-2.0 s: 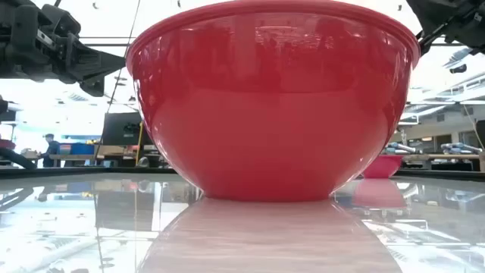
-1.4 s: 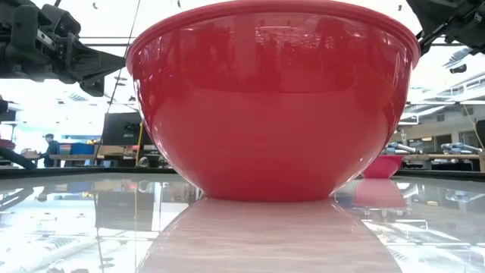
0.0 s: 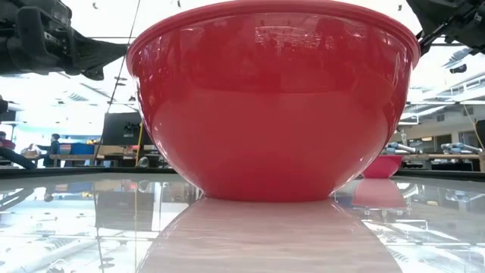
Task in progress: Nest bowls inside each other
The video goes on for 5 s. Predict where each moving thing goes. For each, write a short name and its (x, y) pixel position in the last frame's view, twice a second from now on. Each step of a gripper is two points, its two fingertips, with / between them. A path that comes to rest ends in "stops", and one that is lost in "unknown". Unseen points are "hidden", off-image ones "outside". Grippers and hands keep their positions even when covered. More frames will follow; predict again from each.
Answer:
robot's left gripper: (126, 49)/(125, 49) (126, 49)/(125, 49) (124, 31)/(124, 31) (135, 58)/(137, 56) (158, 86)/(163, 82) (166, 97)/(171, 94) (163, 104)/(168, 101) (165, 99)/(169, 98) (165, 96)/(170, 94) (168, 86)/(174, 84) (167, 91)/(172, 89)
robot's right gripper: outside outside outside (347, 58)/(349, 61) (295, 97)/(306, 102) (279, 134)/(290, 137) (283, 143)/(285, 143) (277, 98)/(278, 99) (293, 37)/(294, 39) (296, 73)/(298, 75) (289, 75)/(293, 81)

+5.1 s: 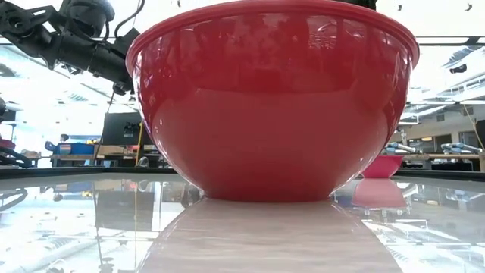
robot's left gripper: (168, 91)/(173, 89) (178, 78)/(179, 74) (180, 38)/(173, 31) (174, 41)/(164, 34) (175, 17)/(165, 11) (177, 19)/(167, 12) (176, 34)/(175, 27) (151, 21)/(145, 10) (175, 54)/(168, 42) (181, 65)/(174, 54) (184, 63)/(178, 53)
robot's right gripper: (288, 66)/(293, 72) (292, 46)/(296, 54) (264, 107)/(268, 113) (371, 6)/(367, 20) outside outside outside outside outside outside outside

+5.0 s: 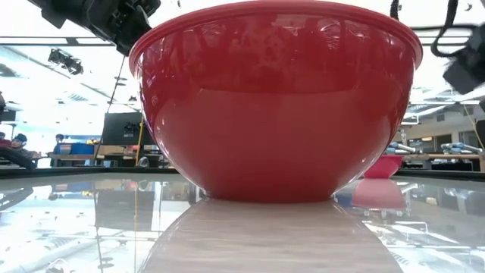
large red bowl: (275, 99) (275, 99) (275, 99) (289, 99) (303, 99) (300, 100) (295, 98) (297, 99) stops
yellow-green bowl: hidden (432, 11) (292, 34) hidden hidden hidden hidden hidden hidden hidden hidden
robot's left gripper: (184, 63)/(178, 53) (186, 60)/(180, 50) (186, 59)/(180, 50) (186, 60)/(180, 50) (186, 60)/(180, 49) (186, 60)/(180, 49) (186, 60)/(180, 50) (186, 62)/(180, 53) (181, 69)/(176, 58) (100, 127)/(99, 112) outside
robot's right gripper: outside (411, 14)/(410, 16) (304, 56)/(305, 59) (305, 98)/(308, 101) (291, 78)/(300, 87) (297, 58)/(304, 70) (280, 69)/(286, 79) (269, 136)/(272, 144) (254, 46)/(261, 56) (260, 7)/(265, 20) outside

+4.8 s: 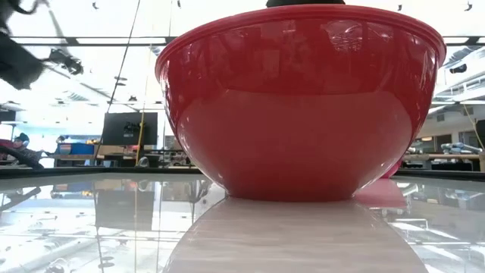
teal bowl: hidden hidden hidden hidden (102, 9) (193, 18) (254, 26) hidden hidden hidden hidden
robot's left gripper: outside outside outside outside outside (187, 3)/(188, 2) (221, 26)/(222, 26) (229, 13)/(230, 13) outside outside outside
robot's right gripper: outside/(270, 8) outside outside/(322, 4) outside outside outside outside outside outside (256, 52)/(258, 54) (278, 94)/(283, 97)

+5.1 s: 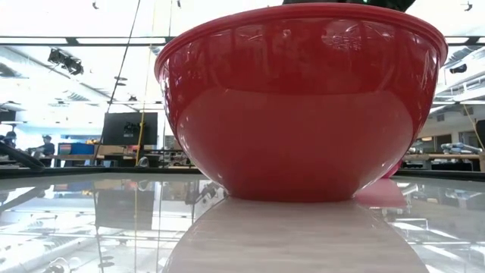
robot's left gripper: outside outside outside (209, 40)/(219, 37) (213, 43)/(223, 40) (214, 45)/(223, 43) (211, 48)/(220, 46) (210, 45)/(220, 44) (209, 45)/(220, 44) (194, 20)/(205, 19) (165, 75)/(175, 76)
robot's right gripper: (275, 92)/(282, 96) (294, 54)/(302, 64) (319, 67)/(326, 70) (360, 105)/(368, 101) (355, 145)/(362, 142) (368, 156)/(369, 156) (315, 102)/(316, 103) (307, 30)/(307, 34) (328, 22)/(320, 50) outside/(324, 7) (315, 15)/(316, 21)

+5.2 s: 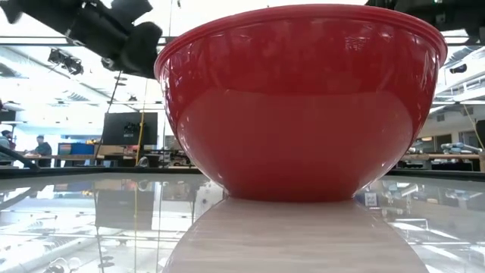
robot's left gripper: (169, 77)/(176, 77) (175, 43)/(176, 41) (146, 55)/(145, 52) (135, 43)/(134, 41) (136, 64)/(136, 62) (136, 63)/(136, 61) (136, 61)/(136, 60) (120, 31)/(120, 31) (125, 74)/(125, 74) stops
robot's right gripper: (319, 17)/(319, 18) outside (375, 6)/(375, 6) (386, 1)/(386, 1) (381, 18)/(381, 18) (373, 47)/(373, 47) (371, 43)/(370, 46) stops

